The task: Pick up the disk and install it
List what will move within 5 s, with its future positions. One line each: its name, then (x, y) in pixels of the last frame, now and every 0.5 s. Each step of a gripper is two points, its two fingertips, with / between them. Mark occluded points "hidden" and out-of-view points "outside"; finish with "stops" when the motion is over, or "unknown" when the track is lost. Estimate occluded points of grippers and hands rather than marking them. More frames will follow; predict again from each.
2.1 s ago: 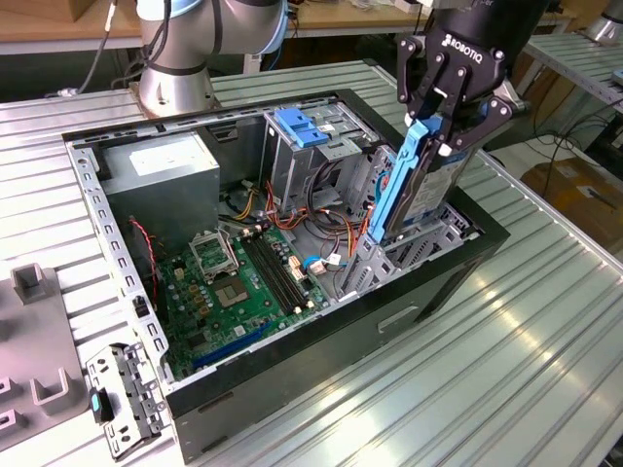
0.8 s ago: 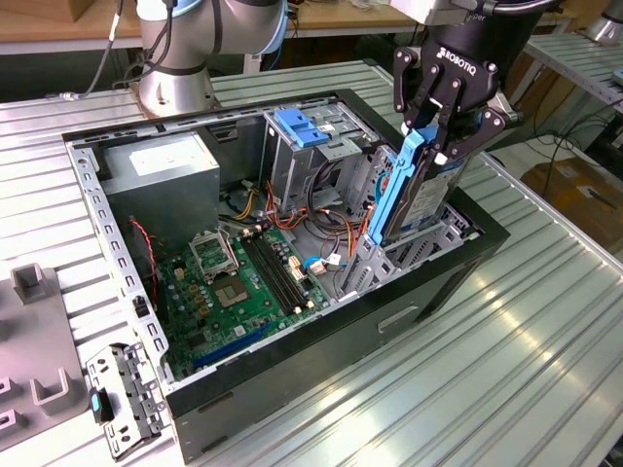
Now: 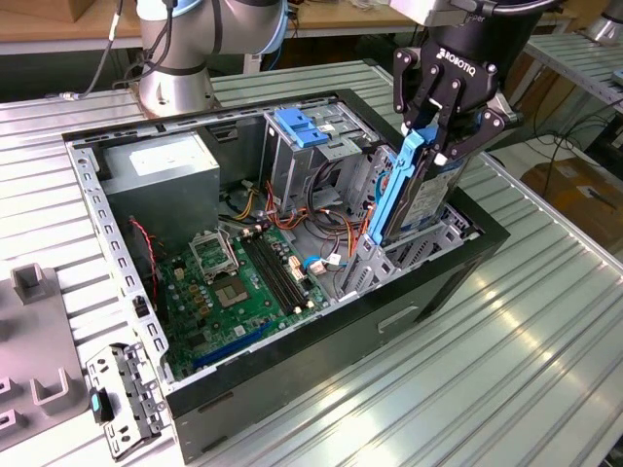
hard disk in blue caddy: (421, 183) (413, 201) (405, 219) (397, 236) (389, 254) stops
gripper: (410, 158)/(428, 174) (409, 157)/(428, 174) (403, 161)/(428, 184) (400, 168)/(424, 191) (403, 187)/(410, 194) (401, 201)/(401, 201) (401, 201)/(401, 202) (400, 203)/(400, 203) (396, 210)/(397, 210) stops

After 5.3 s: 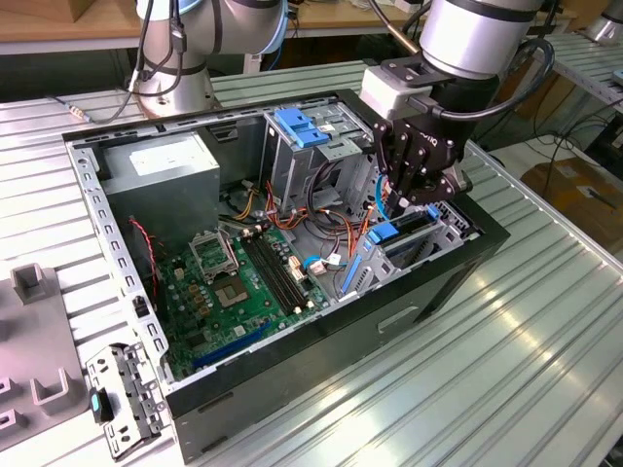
gripper: (396, 211)/(396, 211) (396, 211)/(396, 211) (396, 211)/(396, 211) (408, 206)/(409, 206) (414, 203)/(414, 203) (419, 194)/(419, 194) (427, 188)/(427, 189) (434, 185)/(435, 185) (436, 182)/(437, 182) (440, 177)/(440, 177) (440, 176)/(440, 176)

